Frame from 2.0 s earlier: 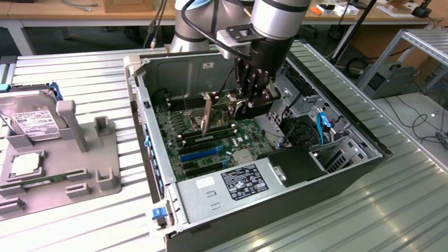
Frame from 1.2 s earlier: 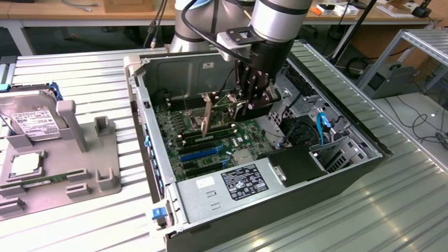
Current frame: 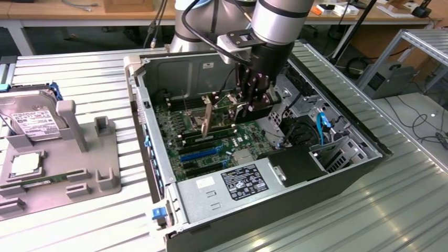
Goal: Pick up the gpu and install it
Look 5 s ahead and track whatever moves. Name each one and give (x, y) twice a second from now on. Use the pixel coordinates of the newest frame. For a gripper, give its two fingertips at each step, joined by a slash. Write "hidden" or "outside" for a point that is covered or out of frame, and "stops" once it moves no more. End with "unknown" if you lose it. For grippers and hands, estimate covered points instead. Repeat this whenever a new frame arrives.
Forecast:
graphics card: (242, 111) (242, 112) (242, 113) (242, 115) (239, 116) (237, 117) (235, 118) stops
gripper: (243, 108)/(247, 114) (243, 109)/(247, 115) (243, 110)/(247, 116) (243, 111)/(247, 117) (240, 113)/(244, 119) (239, 113)/(243, 119) (238, 114)/(242, 120) stops

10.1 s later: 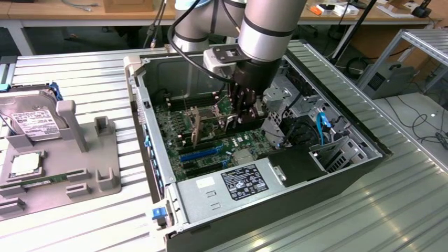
graphics card: (230, 120) (228, 121) (228, 121) (227, 122) (227, 122) (226, 123) (225, 123) (224, 124) (222, 124) stops
gripper: (234, 119)/(237, 125) (233, 119)/(236, 126) (233, 120)/(236, 126) (232, 120)/(235, 126) (232, 120)/(235, 127) (231, 121)/(234, 127) (230, 121)/(233, 127) (229, 121)/(232, 128) (227, 122)/(230, 128) stops

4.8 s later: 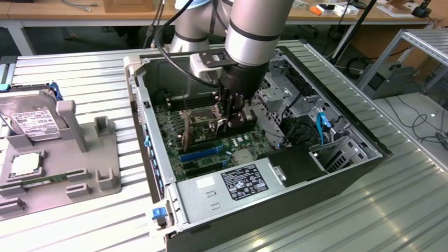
graphics card: (220, 125) (218, 125) (217, 125) (217, 125) (216, 126) (216, 126) (215, 127) (214, 130) (208, 133) (203, 136) (202, 137)
gripper: (225, 122)/(228, 129) (224, 123)/(226, 129) (223, 123)/(225, 129) (222, 123)/(225, 130) (221, 124)/(224, 130) (220, 124)/(223, 130) (220, 125)/(223, 131) (219, 127)/(222, 133) (213, 129)/(215, 136) (208, 131)/(211, 138) (206, 133)/(209, 139)

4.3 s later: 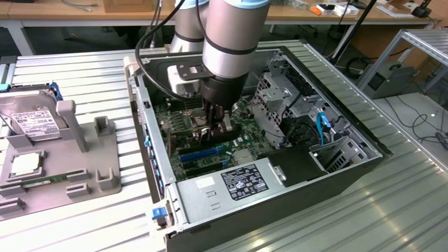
gripper: (209, 131)/(212, 137) (207, 132)/(209, 139) (207, 135)/(209, 141) (206, 135)/(209, 141) (205, 134)/(207, 140) (203, 134)/(206, 141) stops

